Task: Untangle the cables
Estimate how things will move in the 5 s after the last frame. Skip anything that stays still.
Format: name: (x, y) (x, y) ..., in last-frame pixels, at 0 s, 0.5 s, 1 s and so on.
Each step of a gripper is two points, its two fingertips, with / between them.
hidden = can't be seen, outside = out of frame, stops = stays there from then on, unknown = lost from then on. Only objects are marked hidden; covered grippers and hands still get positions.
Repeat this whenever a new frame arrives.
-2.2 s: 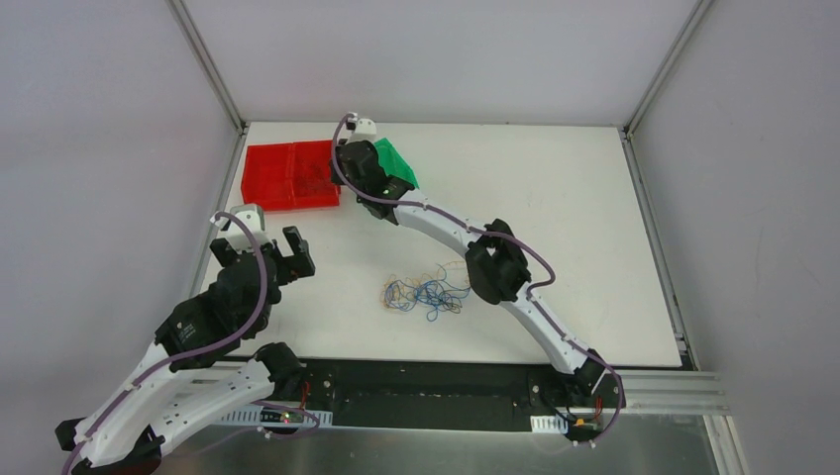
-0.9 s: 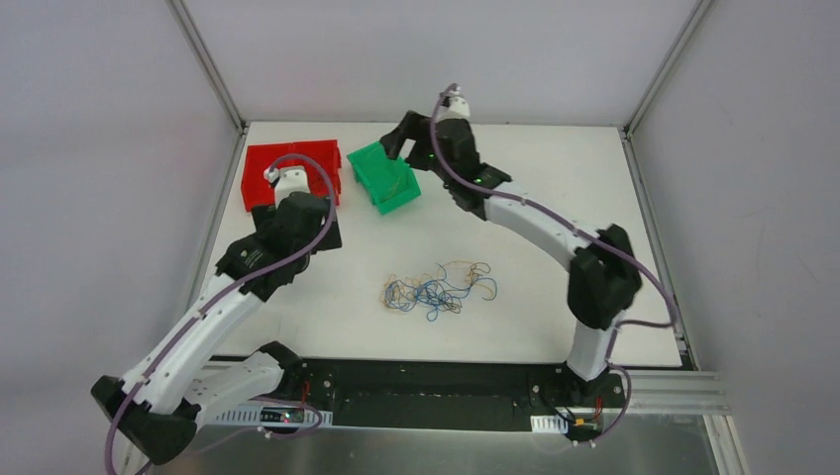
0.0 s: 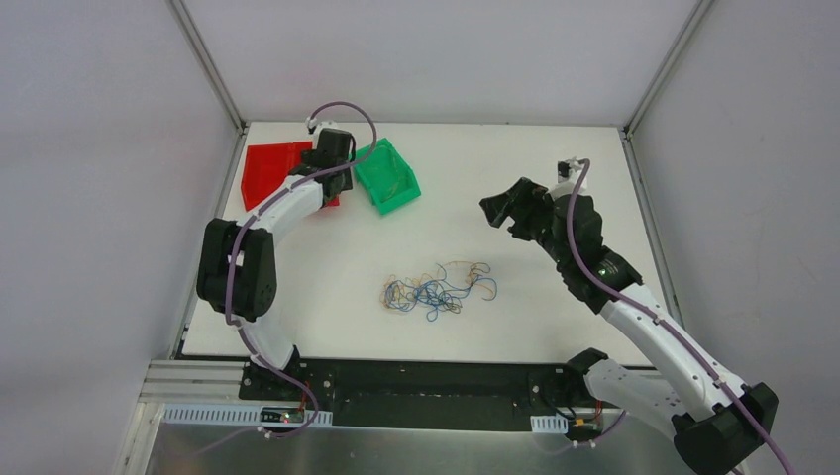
robot's left gripper: (318, 183)/(337, 181) (317, 163)/(318, 163) (318, 164)/(318, 164) (316, 160)/(329, 156) (312, 135)/(337, 129) (393, 196)/(426, 202) (424, 237)/(447, 245) (425, 252)/(444, 261) (428, 247)/(447, 257) (429, 249)/(447, 258) (438, 256)/(455, 265)
robot's right gripper: (483, 201)/(510, 210) (480, 207)/(507, 216) (480, 210)/(507, 219) (484, 215)/(513, 224) (492, 234)/(523, 244) (493, 252)/(513, 260) (473, 274)/(488, 280) (470, 275)/(484, 280) (477, 269)/(477, 269) (491, 263)/(491, 263) (486, 263)/(504, 269)

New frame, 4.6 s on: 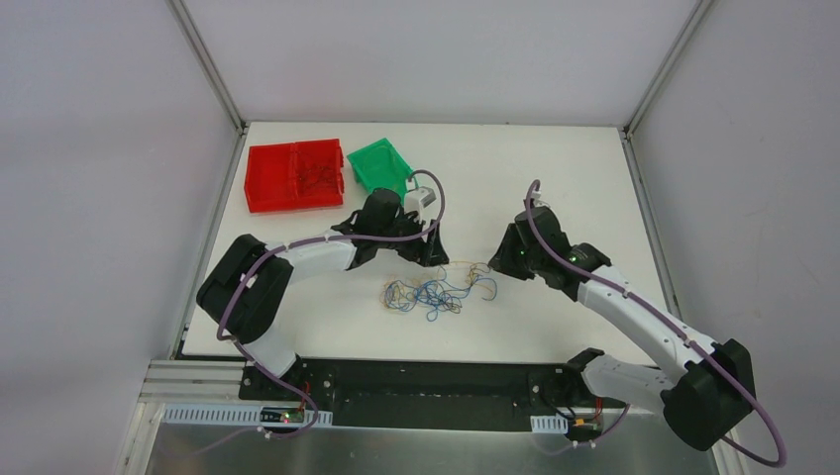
blue cable: (434, 294) (434, 294) (434, 294) (434, 294) (435, 290) (443, 275) (453, 262) (454, 264) (472, 266) (477, 264) (484, 264)
blue cable: (434, 291) (434, 291) (434, 291) (434, 291) (434, 288) (441, 274) (453, 258) (453, 258) (455, 260) (439, 260) (429, 260)
yellow cables: (432, 285) (432, 285) (432, 285) (432, 285) (431, 282) (438, 270) (452, 257) (453, 258) (449, 258) (431, 256) (419, 255)
black cable: (444, 289) (444, 289) (444, 289) (444, 289) (444, 283) (450, 264) (458, 247) (456, 248) (455, 255) (446, 254) (436, 254)
robot's left gripper: (431, 250)/(449, 259) (439, 256)/(456, 265) (441, 256)/(457, 265) (450, 264)/(463, 270) (452, 269)/(452, 269) (460, 240)/(460, 240) (463, 230)/(464, 231) (448, 228)/(449, 228) (416, 219)/(416, 219) (356, 215)/(357, 215) (315, 212)/(316, 212)
robot's right gripper: (490, 263)/(497, 266) (485, 263)/(504, 270) (489, 263)/(512, 273) (489, 265)/(514, 275) (482, 272)/(508, 284) (450, 283)/(475, 290) (440, 274)/(459, 273) (469, 269)/(469, 269) (520, 274)/(520, 274) (537, 268)/(537, 268) (550, 262)/(550, 262)

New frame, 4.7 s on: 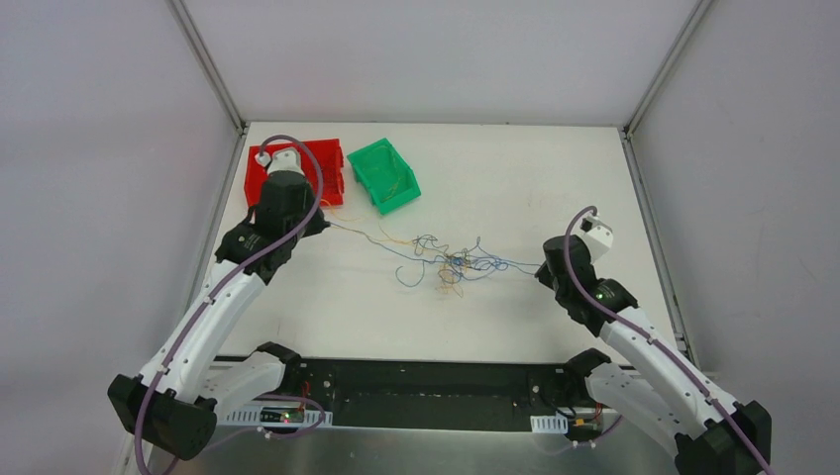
blue cable: (479, 264) (488, 265) (495, 267) (476, 270) (462, 274) (458, 277) (458, 277) (458, 277) (458, 277) (456, 270) (466, 254)
blue cable: (430, 260) (427, 260) (424, 262) (428, 271) (432, 279) (434, 283) (434, 283) (434, 283) (434, 283) (431, 282) (423, 281)
yellow cables: (423, 255) (417, 256) (411, 257) (417, 259) (421, 261) (414, 263) (408, 262) (408, 263) (408, 265) (408, 265) (402, 267)
black cable: (441, 253) (431, 254) (421, 255) (420, 255) (418, 255) (415, 253) (413, 253) stops
robot's left gripper: (320, 212)/(320, 211) (311, 212)/(311, 212) (306, 216)/(306, 215) (380, 217)/(381, 217) (423, 217)/(425, 218) (383, 205)/(418, 209) (357, 248)/(390, 248) (401, 264)/(429, 270) (406, 253)/(435, 255) (403, 256)/(428, 255) (413, 257)/(413, 257)
robot's right gripper: (547, 264)/(547, 264) (557, 261)/(557, 261) (581, 260)/(581, 260) (522, 257)/(522, 257) (495, 260)/(516, 265) (492, 259)/(514, 264) (458, 250)/(481, 254) (458, 261)/(480, 266) (463, 299)/(491, 297) (480, 297)/(480, 297) (505, 259)/(505, 259)

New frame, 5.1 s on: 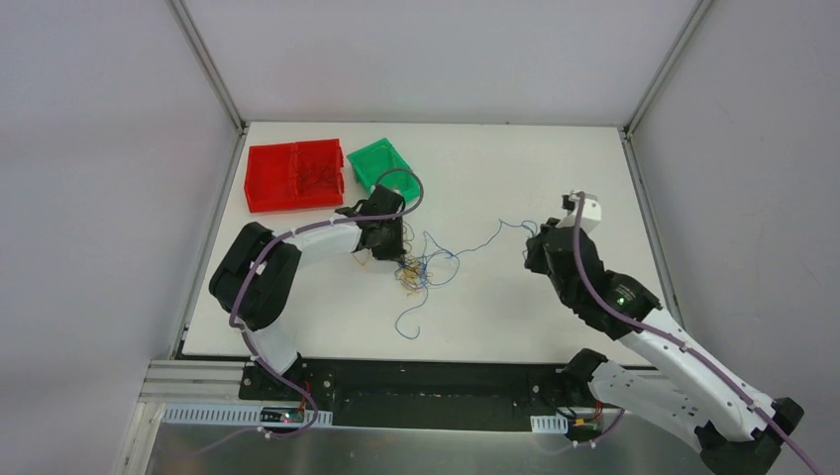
blue cable: (470, 248) (478, 246) (506, 237) (546, 222) (574, 172) (590, 127) (516, 174) (487, 189) (482, 188) (468, 194) (466, 215)
blue cable: (420, 281) (415, 280) (419, 275) (428, 267) (425, 260) (434, 256) (412, 277) (403, 283) stops
yellow cables: (399, 268) (391, 268) (380, 270) (366, 274) (367, 278) stops
black cable: (406, 256) (397, 256) (384, 261) (368, 269) (367, 273) stops
robot's left gripper: (403, 258)/(404, 258) (396, 258)/(396, 257) (350, 259)/(351, 259) (351, 261)/(351, 261) (352, 267)/(352, 267) (353, 275)/(353, 275) (360, 250)/(390, 248) (418, 211)/(441, 225) (456, 199)/(457, 199) (449, 171)/(449, 172) (446, 211)/(446, 212)
robot's right gripper: (530, 240)/(530, 240) (528, 248)/(528, 248) (625, 223)/(625, 223) (594, 213)/(594, 213) (640, 129)/(640, 129) (637, 102)/(637, 102) (520, 160)/(520, 160) (499, 168)/(499, 168) (496, 167)/(496, 167) (497, 221)/(497, 221) (477, 224)/(477, 224)

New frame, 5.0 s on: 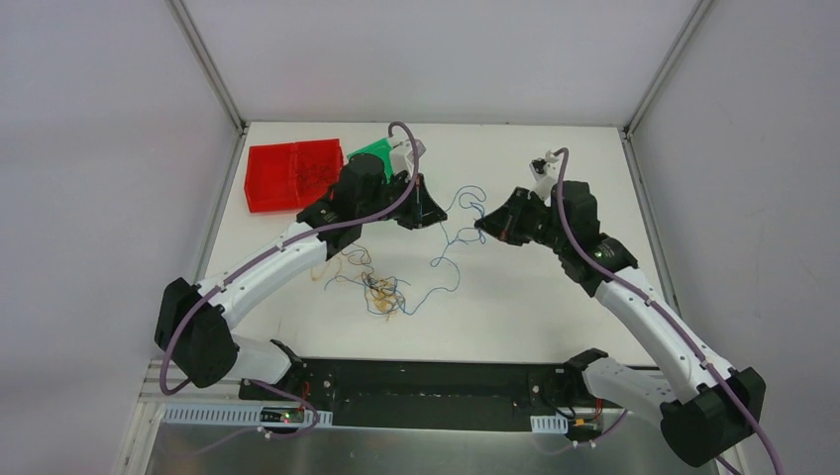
blue cable: (466, 217) (473, 225) (477, 227) (475, 222) (472, 219) (471, 220) (471, 223) (469, 221) (464, 211) (439, 206) (379, 201)
blue cable: (399, 286) (401, 287) (403, 287) (403, 287) (403, 287) (403, 287) (403, 287) (403, 287) (404, 287) (412, 286) (427, 284)
robot's left gripper: (446, 213)/(446, 213) (453, 216)/(454, 216) (460, 222)/(460, 222) (463, 215)/(464, 214) (464, 215)/(465, 213) (466, 219)/(468, 216) (469, 217)/(469, 217) (469, 214)/(469, 214) (469, 200)/(469, 200) (415, 175)/(415, 174) (309, 154)/(309, 154)
robot's right gripper: (477, 222)/(477, 222) (482, 234)/(482, 234) (484, 239)/(484, 239) (474, 243)/(474, 243) (471, 227)/(471, 227) (467, 231)/(467, 231) (462, 232)/(468, 239) (478, 242)/(496, 259) (456, 245)/(467, 252) (480, 249)/(480, 249) (517, 263)/(517, 263)

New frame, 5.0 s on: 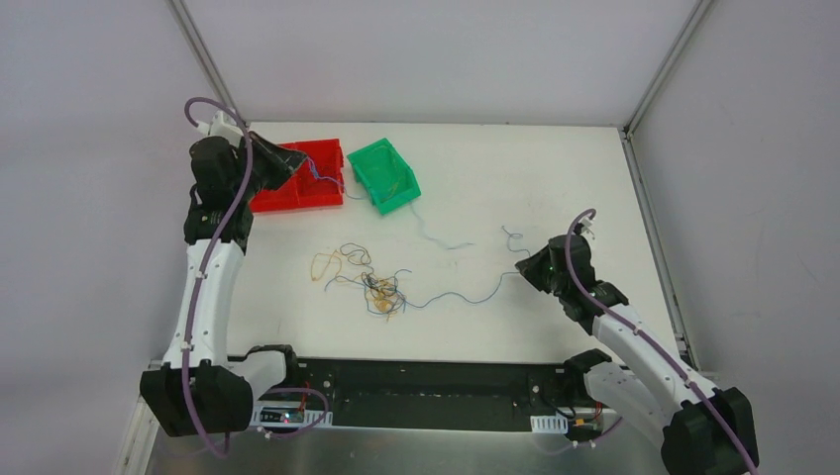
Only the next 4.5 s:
blue cable: (374, 201) (257, 189) (275, 192) (247, 155) (245, 142) (232, 118) (235, 115) (255, 157) (263, 171) (266, 179)
robot's left gripper: (305, 153)/(306, 153) (257, 149)/(257, 149) (252, 141)/(253, 140) (221, 98)/(221, 97) (221, 86)/(221, 86) (213, 73)/(214, 72) (207, 51)/(208, 50) (236, 104)/(236, 104) (252, 137)/(253, 137) (264, 157)/(264, 157)
robot's right gripper: (518, 264)/(518, 264) (525, 271)/(525, 271) (504, 259)/(525, 276) (500, 257)/(521, 273) (498, 242)/(519, 258) (495, 230)/(517, 247) stops

